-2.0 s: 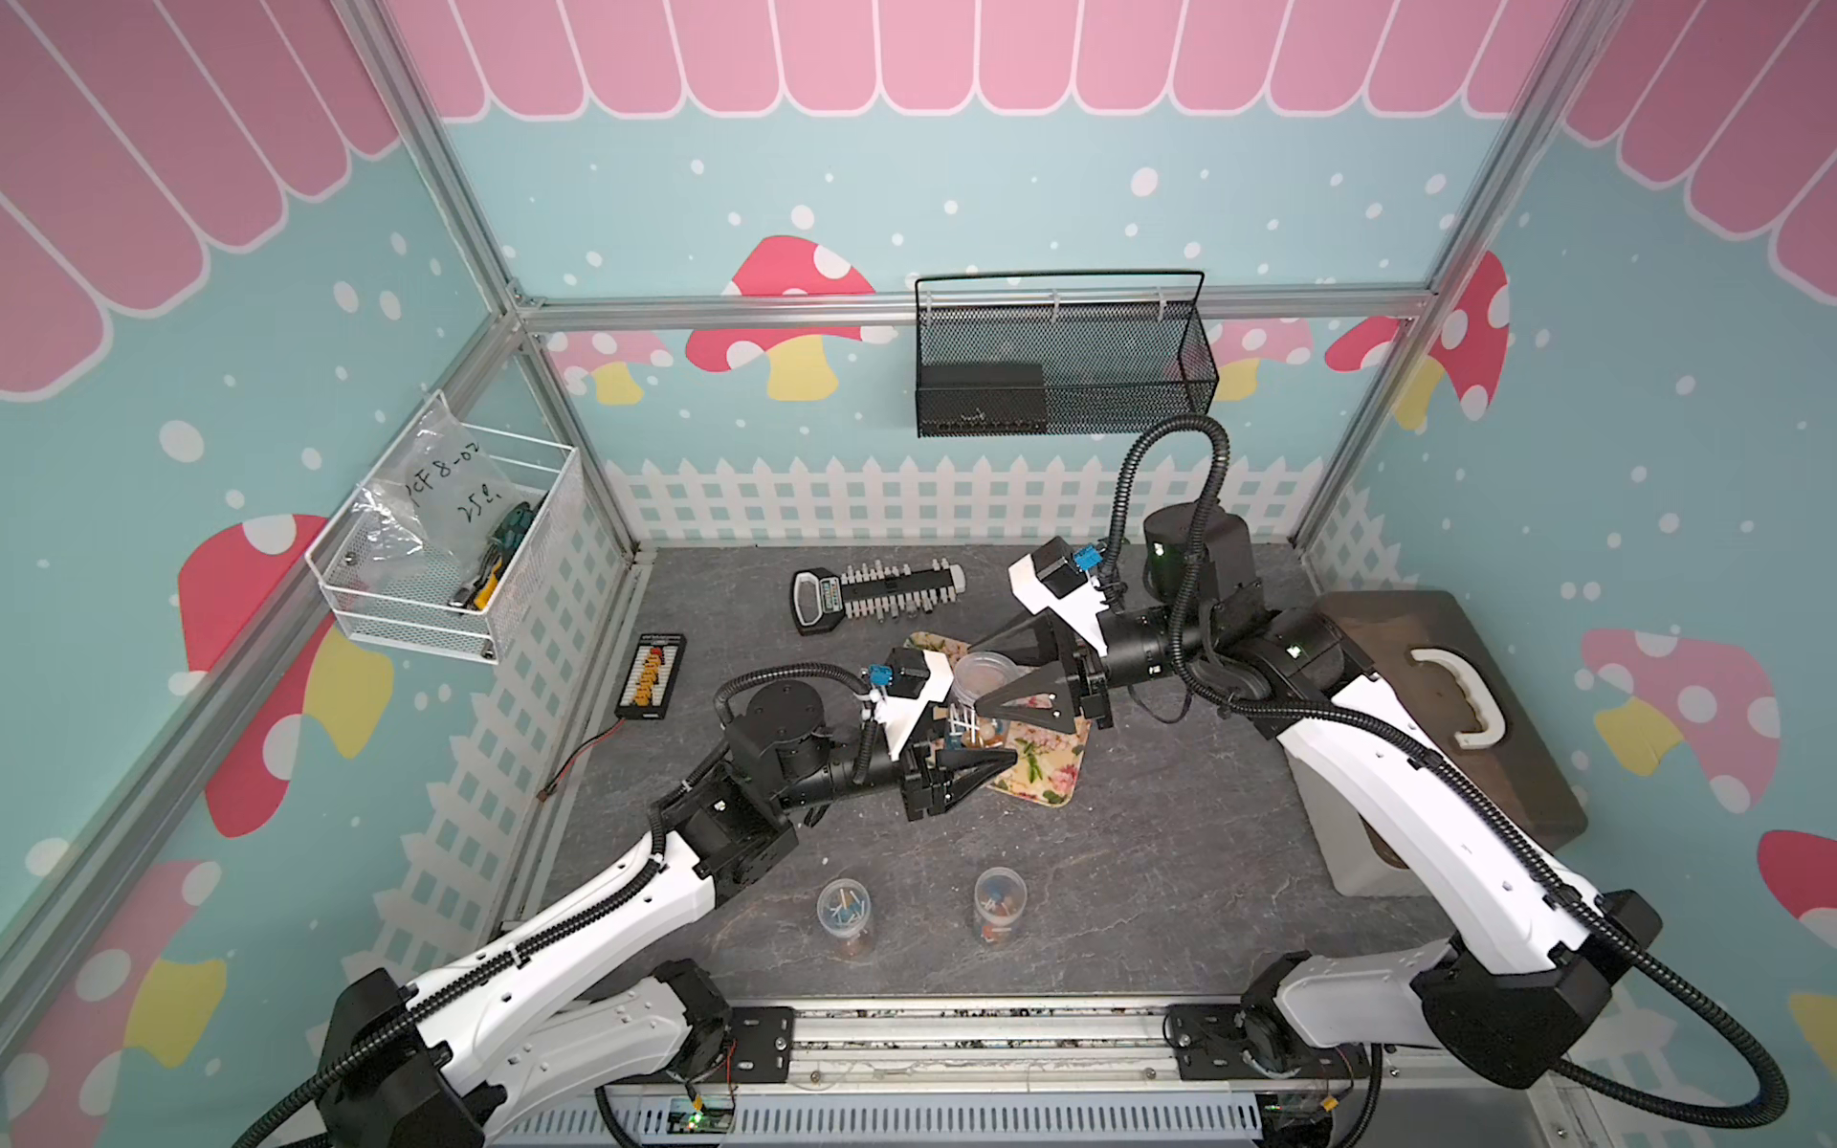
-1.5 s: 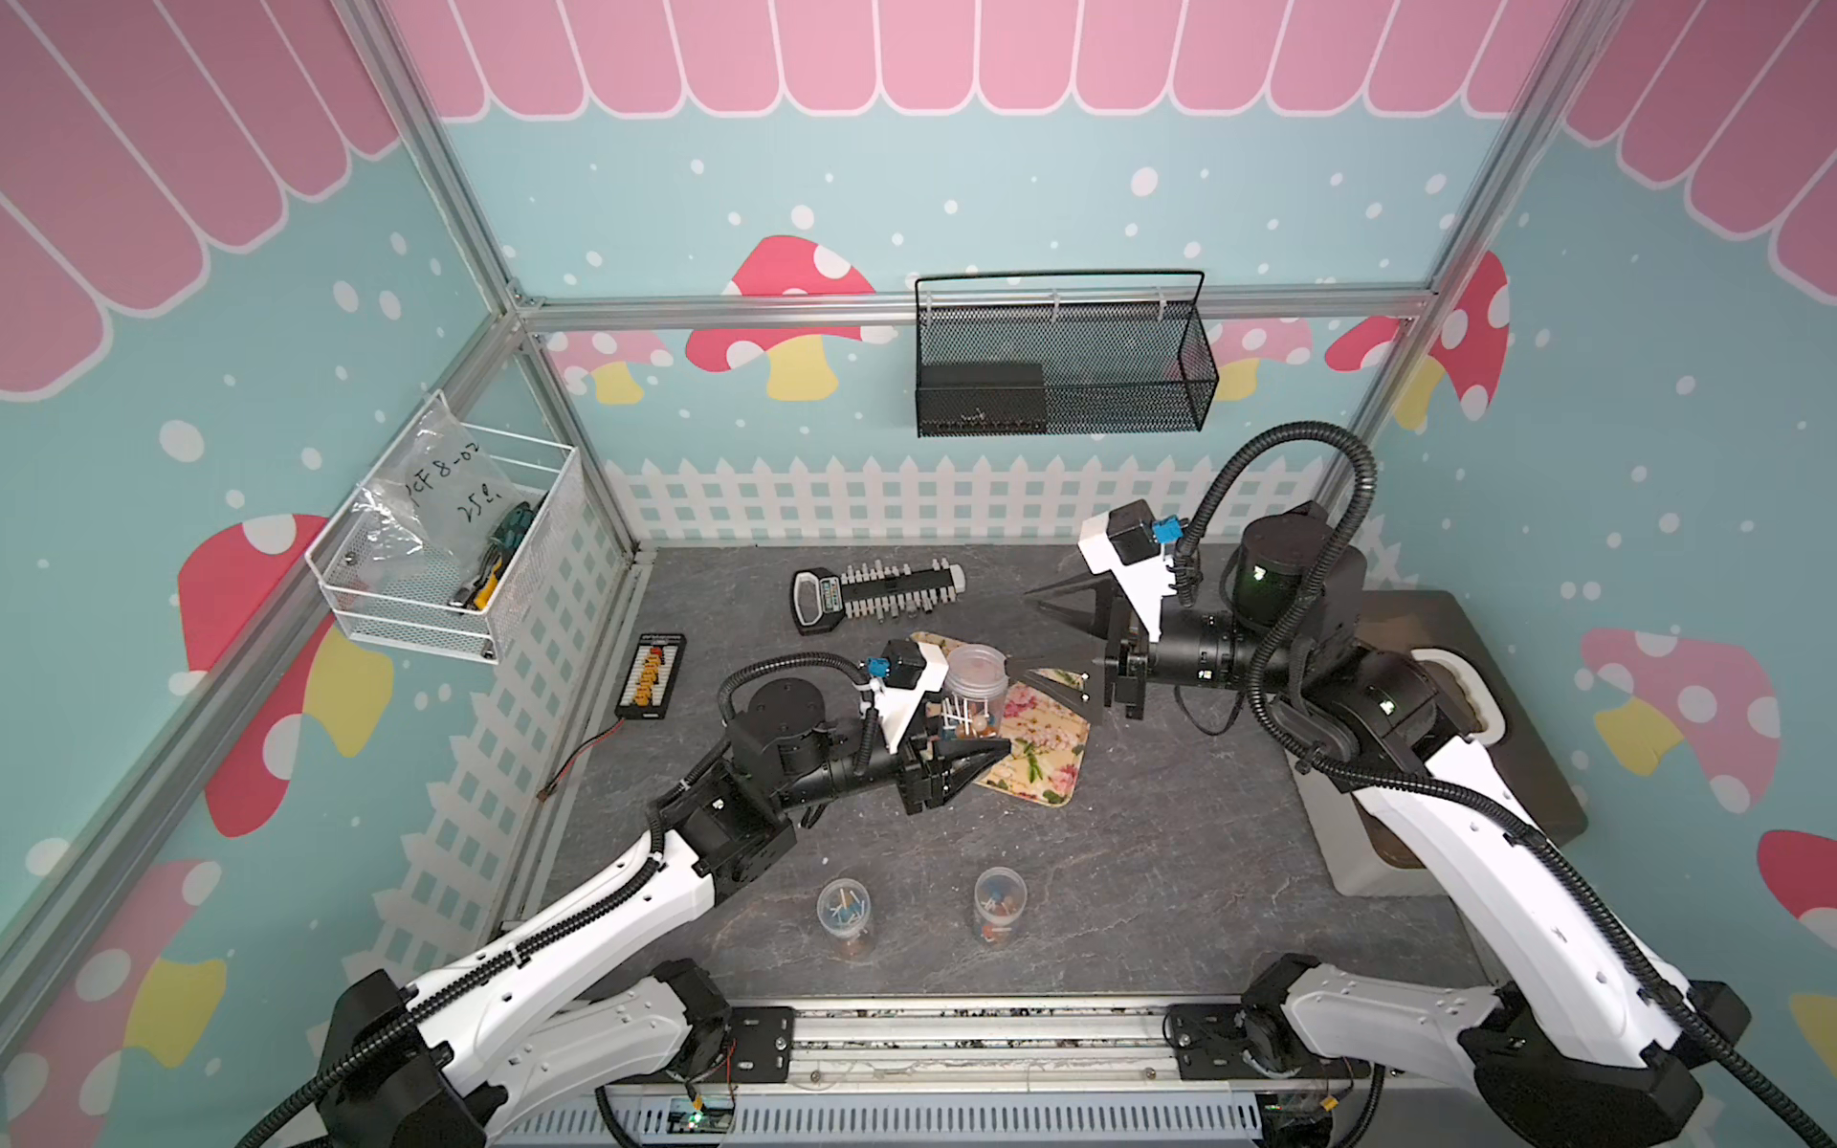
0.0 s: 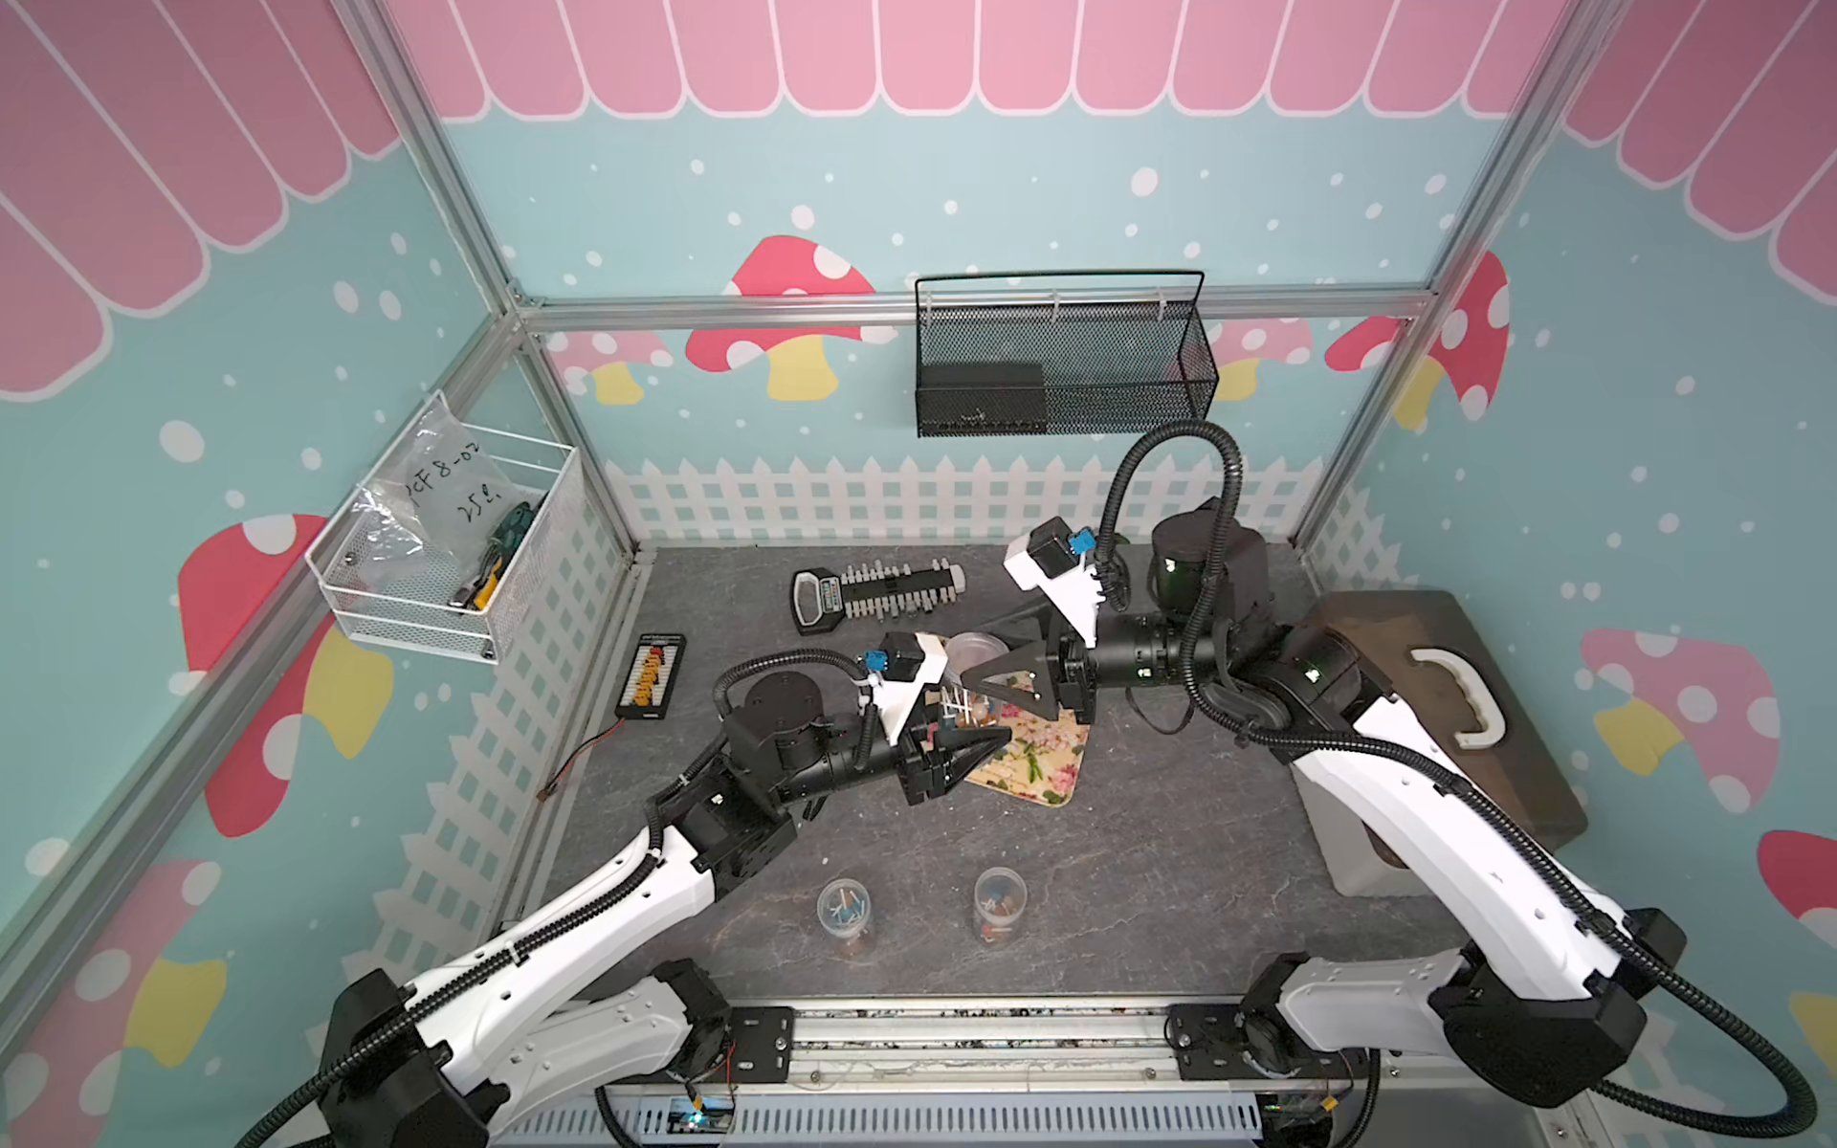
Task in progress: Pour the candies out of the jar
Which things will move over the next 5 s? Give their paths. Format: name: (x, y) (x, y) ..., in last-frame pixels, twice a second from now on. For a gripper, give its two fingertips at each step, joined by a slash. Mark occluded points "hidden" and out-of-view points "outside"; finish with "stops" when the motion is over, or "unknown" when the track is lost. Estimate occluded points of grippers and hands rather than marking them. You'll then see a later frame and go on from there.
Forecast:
robot's right gripper: (966, 675)/(975, 642) (981, 683)/(972, 629) (1007, 654)/(1025, 598) (974, 662)/(995, 622) (966, 659)/(978, 630) (983, 682)/(976, 638) (1003, 664)/(1015, 607) (978, 672)/(1005, 630) (968, 666)/(984, 639) (987, 686)/(985, 645) (1002, 693)/(999, 618)

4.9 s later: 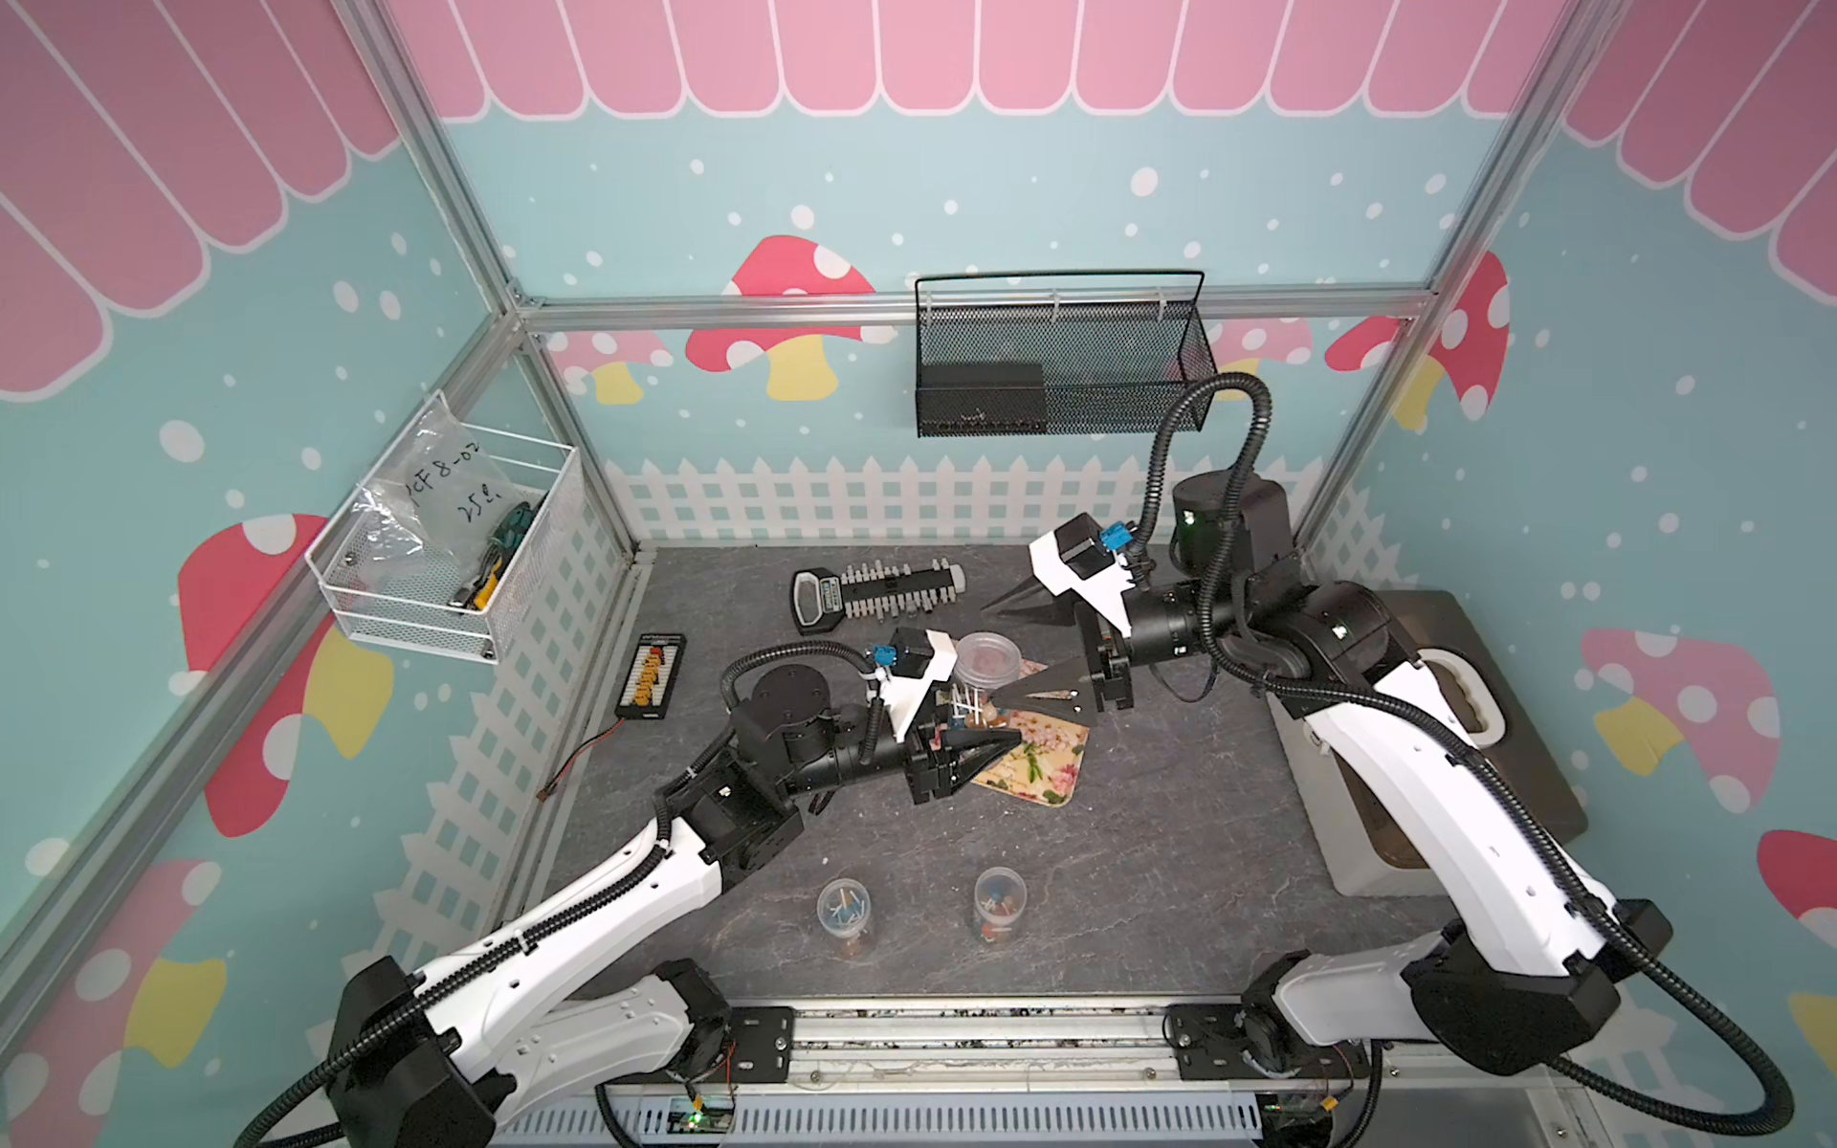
robot's right gripper: (994, 697)/(985, 622) (984, 678)/(1007, 623) (963, 670)/(981, 641) (974, 690)/(977, 649) (980, 705)/(969, 632) (977, 666)/(992, 607) (954, 685)/(975, 640) (953, 683)/(967, 649) (971, 705)/(970, 658) (1007, 718)/(1012, 630) (975, 684)/(997, 630)

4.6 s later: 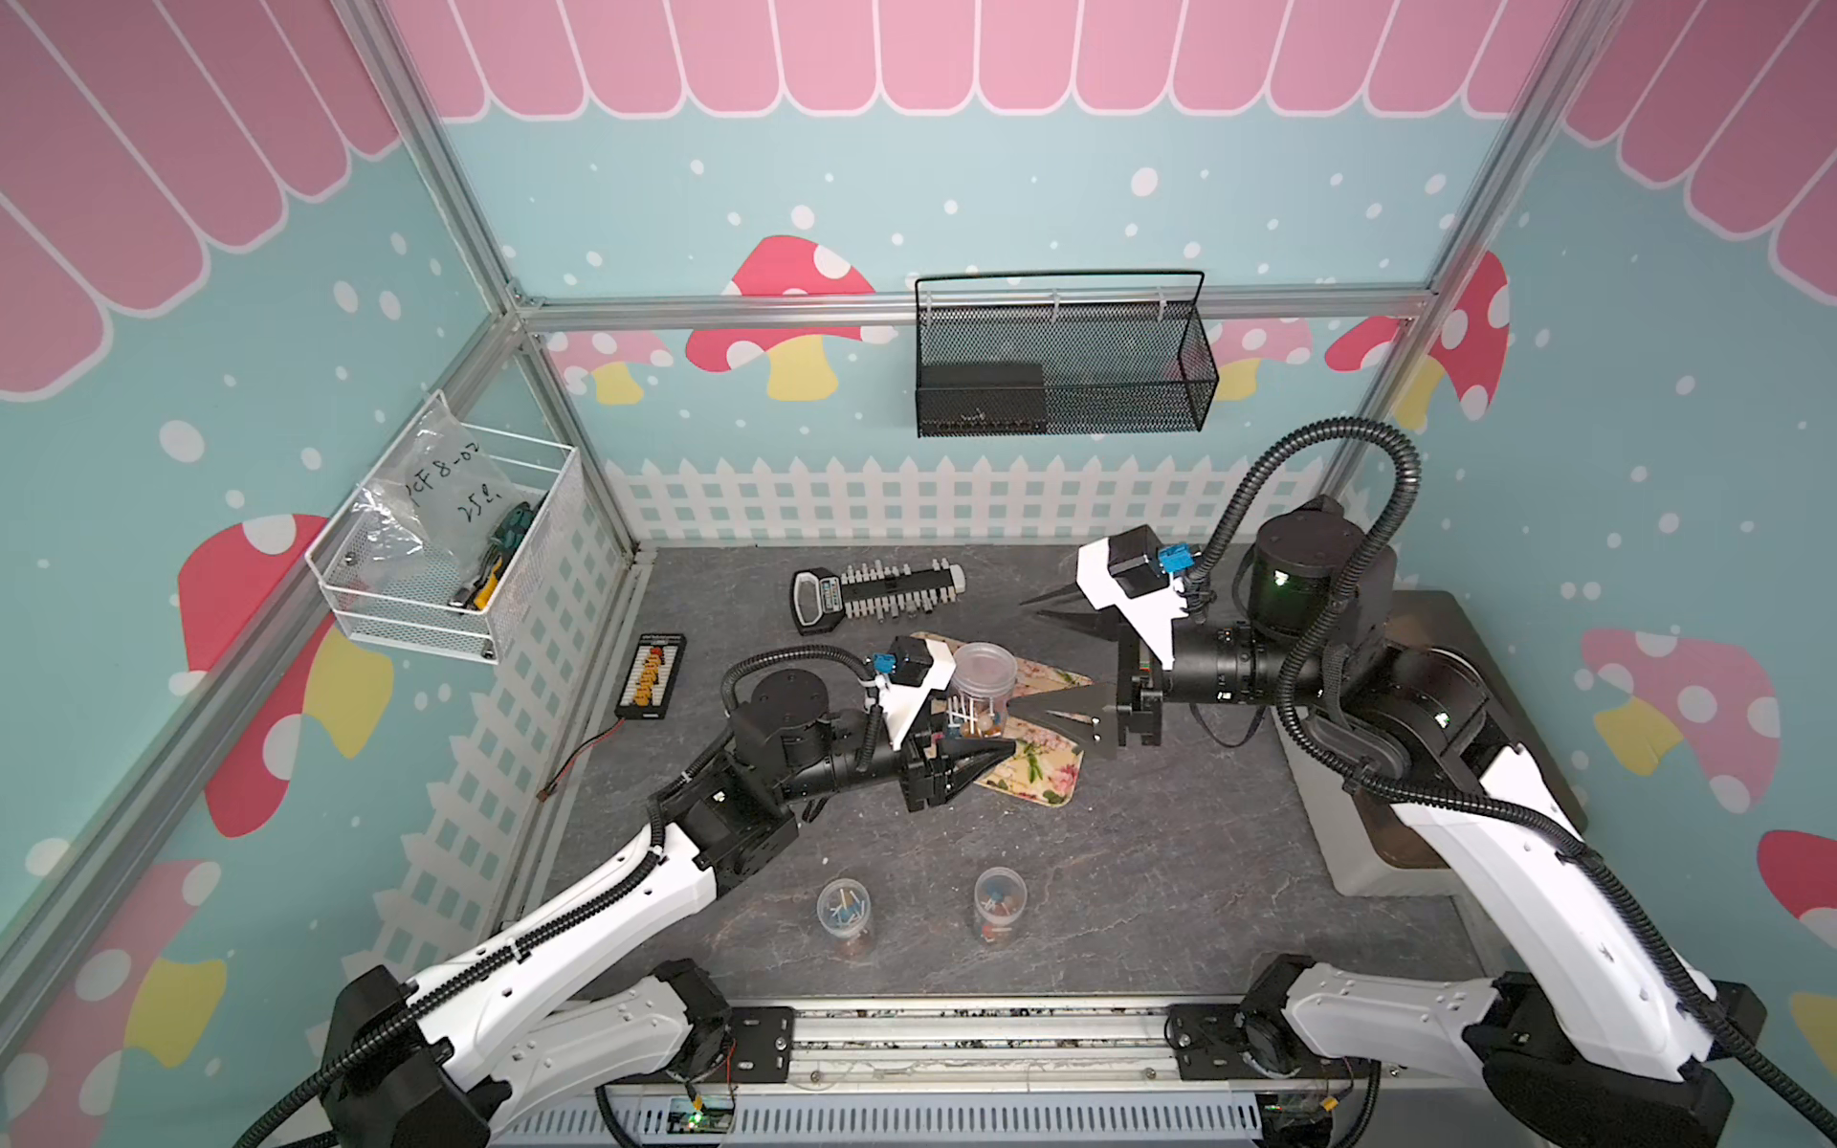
robot's right gripper: (1009, 703)/(1020, 618) (972, 684)/(994, 632) (959, 686)/(979, 647) (965, 688)/(976, 652) (974, 697)/(972, 651) (986, 708)/(984, 626) (982, 678)/(1004, 625) (962, 689)/(988, 642) (963, 684)/(979, 654) (977, 705)/(977, 658) (982, 718)/(980, 633)

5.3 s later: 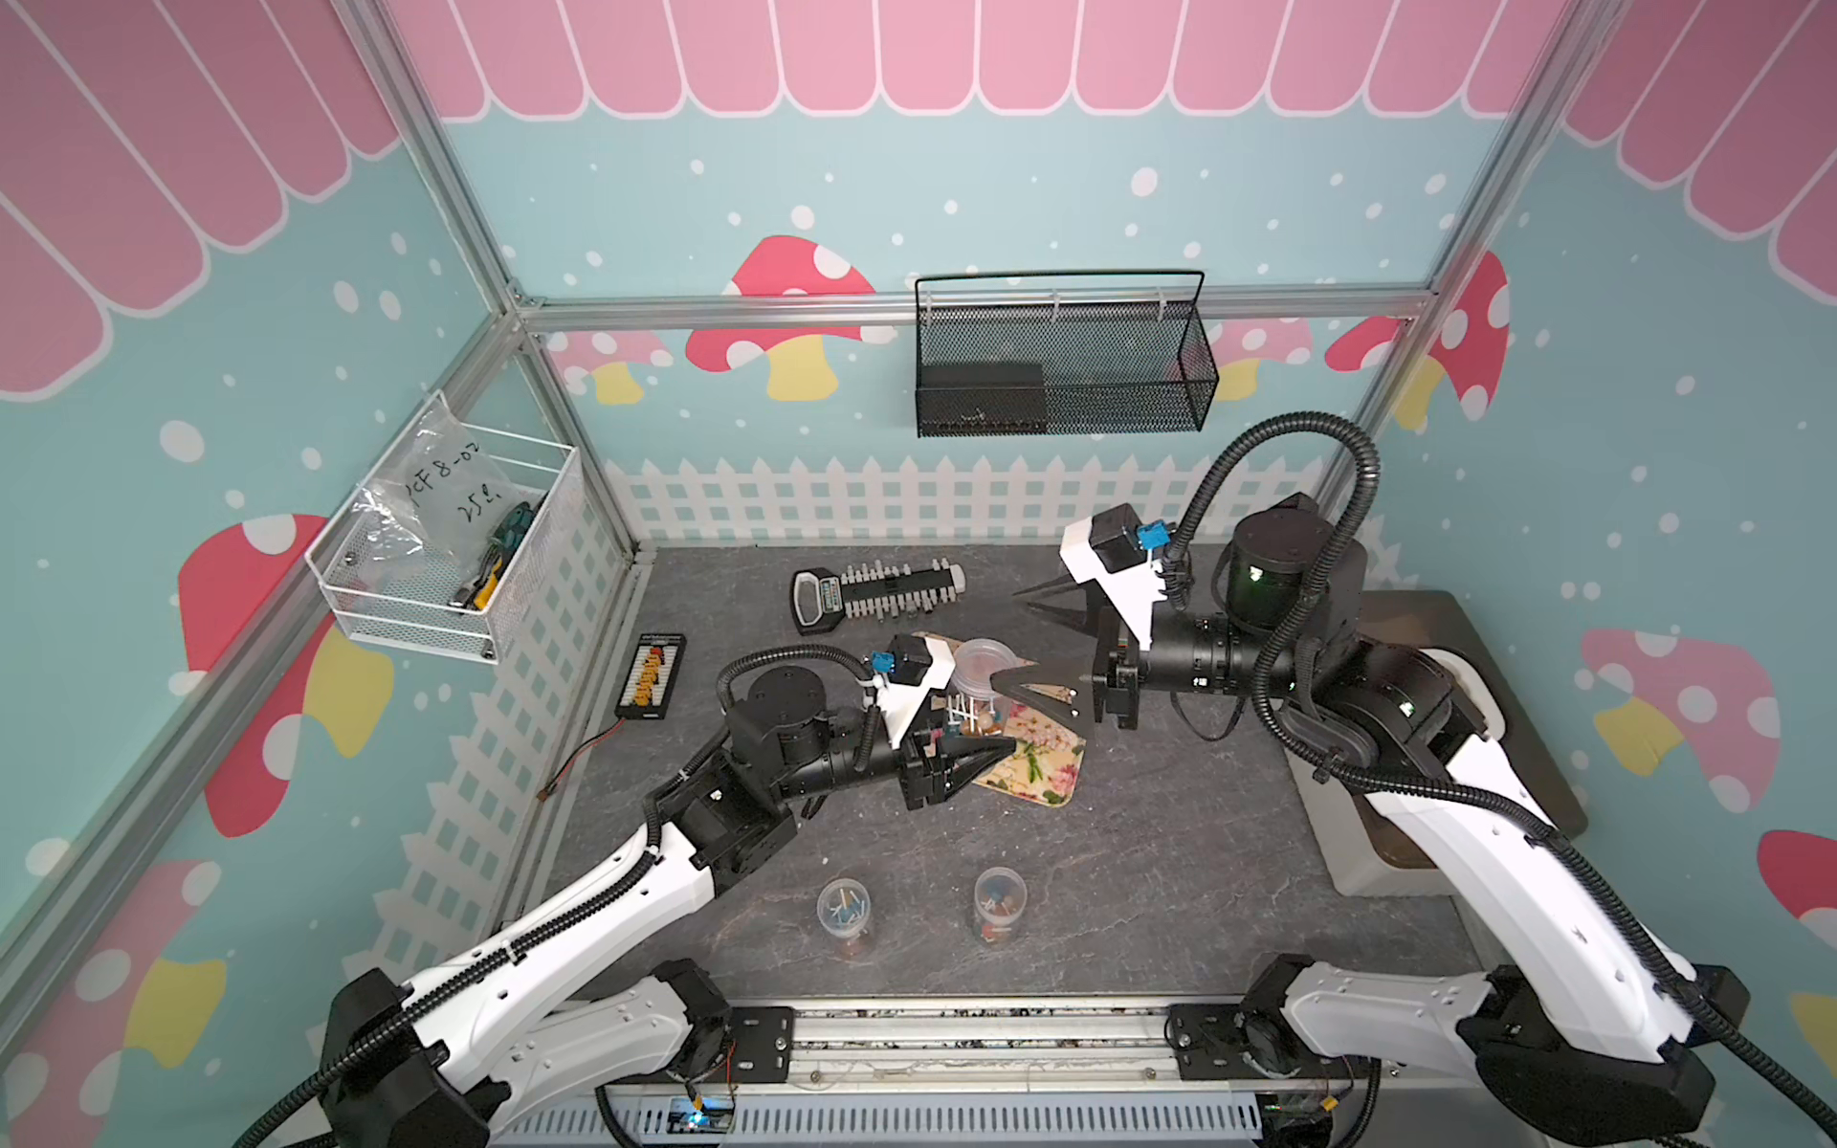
robot's right gripper: (993, 678)/(1011, 609) (960, 689)/(985, 644) (962, 687)/(980, 654) (972, 708)/(971, 659) (980, 724)/(976, 636) (989, 684)/(1007, 617) (965, 697)/(988, 642) (953, 687)/(980, 640) (960, 692)/(971, 654) stops

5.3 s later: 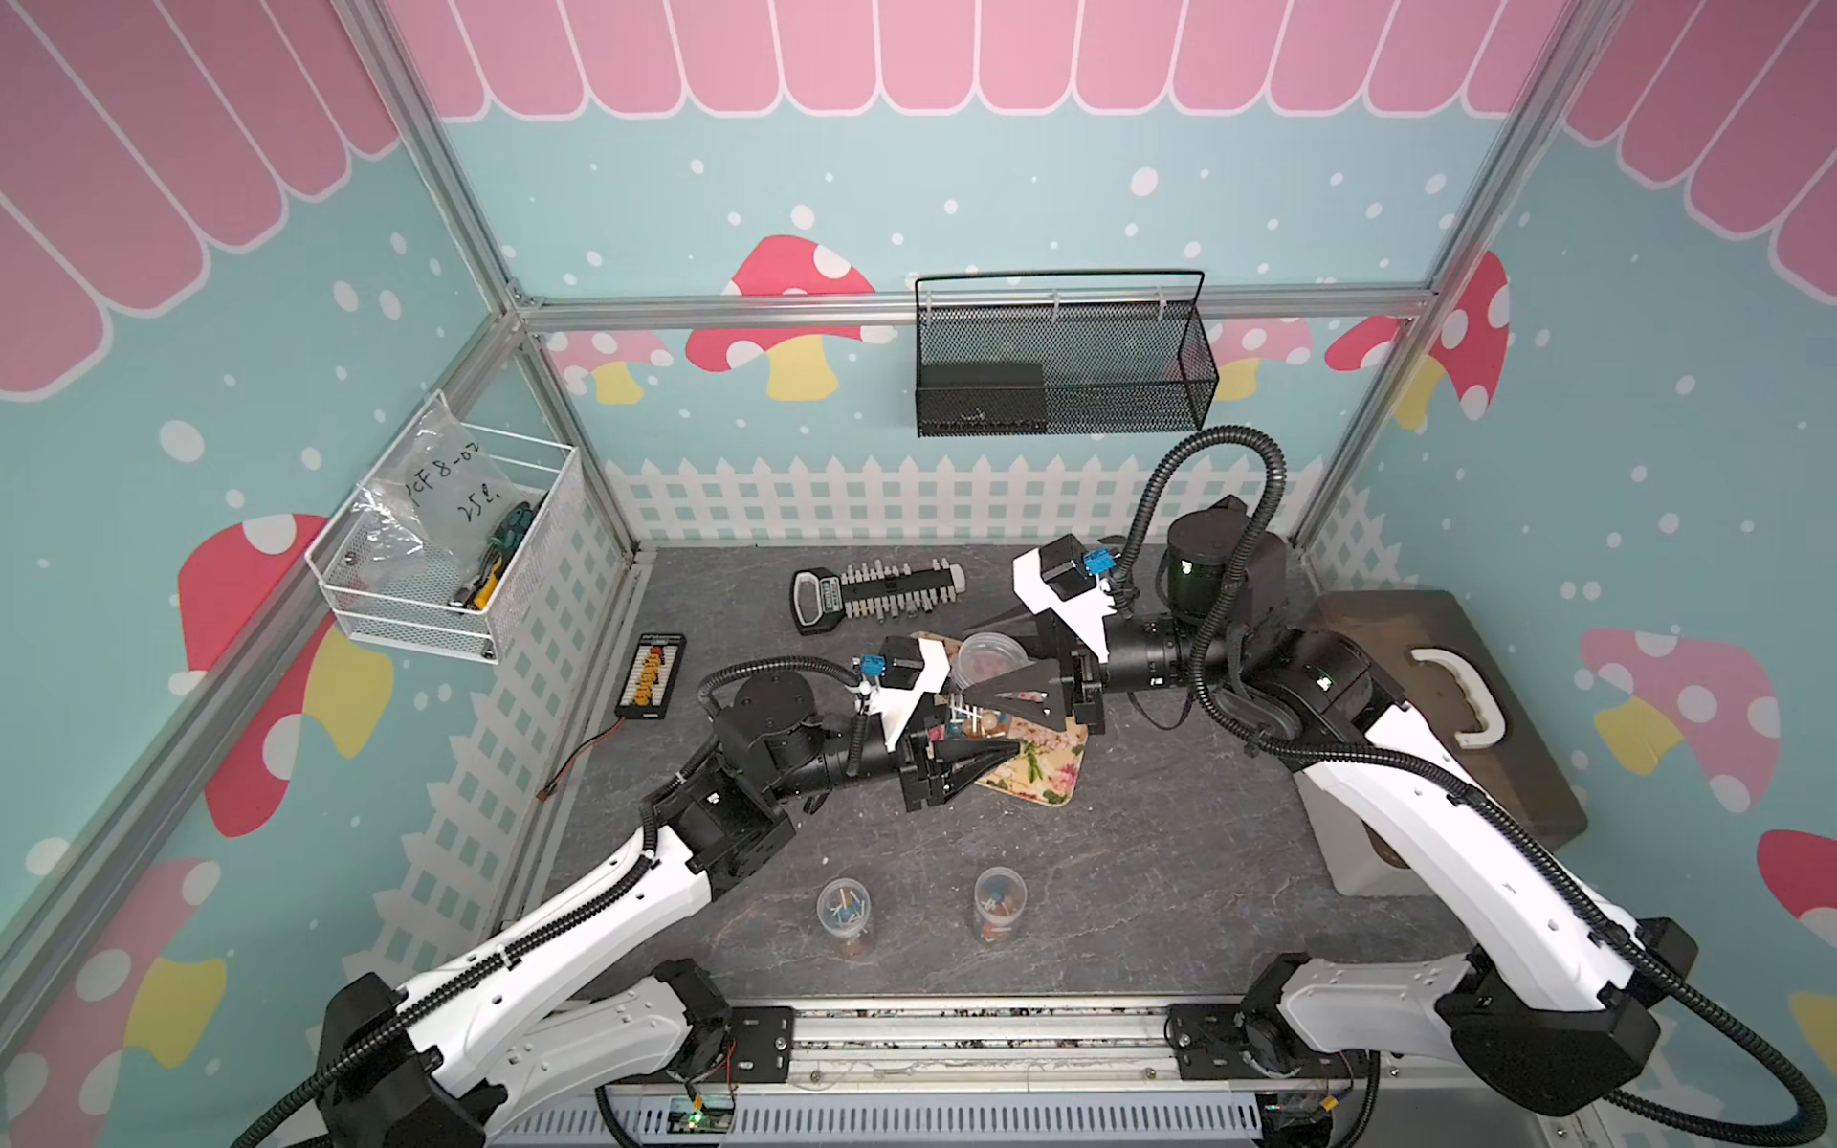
clear round jar lid: (987, 660) (985, 656) (984, 653) (997, 640) (1033, 648) (1089, 697) (1134, 769) stops
robot's right gripper: (967, 690)/(968, 646) (961, 679)/(964, 639) (962, 676)/(962, 635) (963, 671)/(963, 632) (998, 602)/(1011, 569) (1052, 594)/(1076, 572) (1113, 746)/(1141, 742) (1106, 764)/(1150, 764) (1124, 705)/(1177, 709) (1128, 719)/(1177, 724) (1132, 730)/(1180, 735)

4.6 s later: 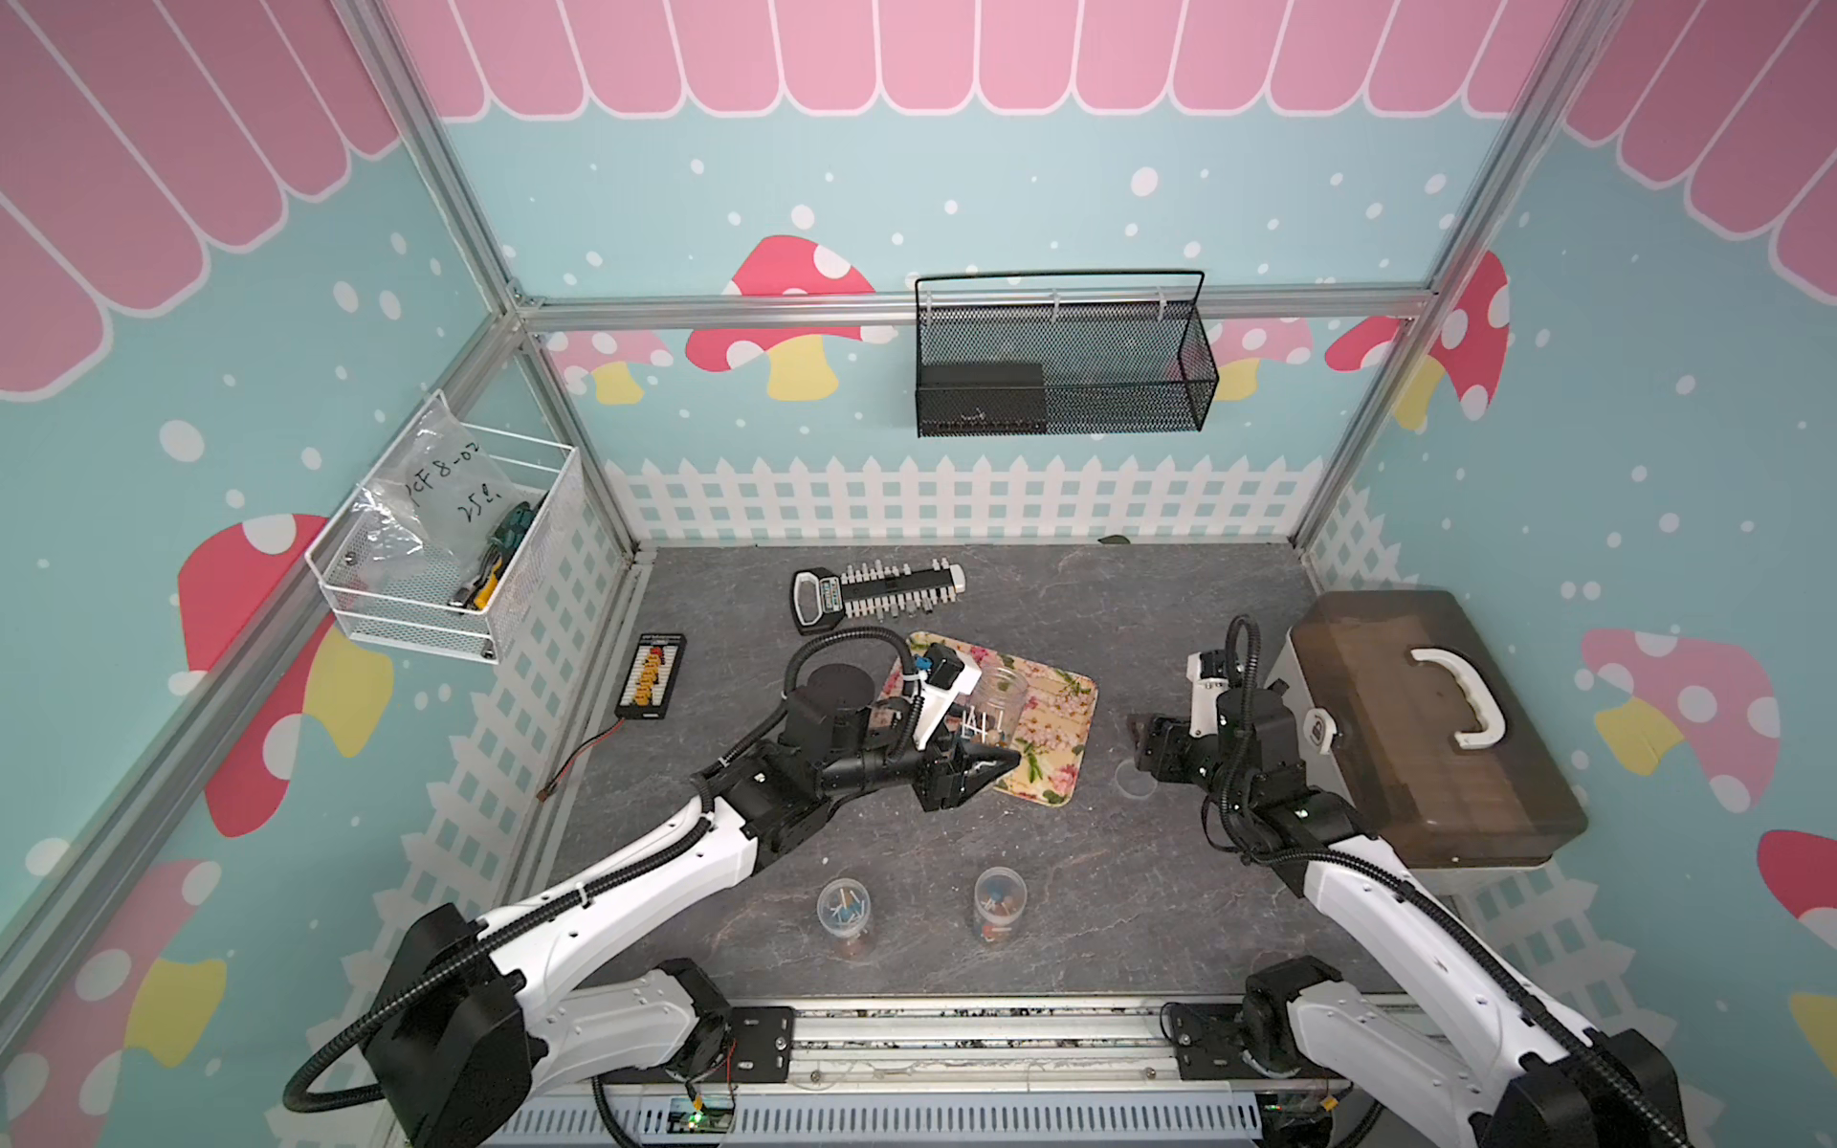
clear plastic jar: (993, 706) (1002, 697) (1026, 695) (1050, 724) (1060, 746) (1050, 743) stops
colorful lollipop candies: (982, 723) (990, 712) (1017, 704) (1039, 725) (1050, 746) (1044, 743) (1041, 740) (1037, 733) (1032, 719) stops
robot's left gripper: (995, 725)/(1016, 758) (984, 725)/(1011, 750) (979, 728)/(1006, 755) (975, 720)/(993, 755) (978, 708)/(983, 747) (959, 688)/(956, 726) stops
robot's right gripper: (1129, 719)/(1178, 724) (1132, 734)/(1179, 739) (1134, 756)/(1180, 762) (1136, 765)/(1181, 771) (1137, 779)/(1181, 784) (1131, 788)/(1174, 789) (1125, 803)/(1165, 802) stops

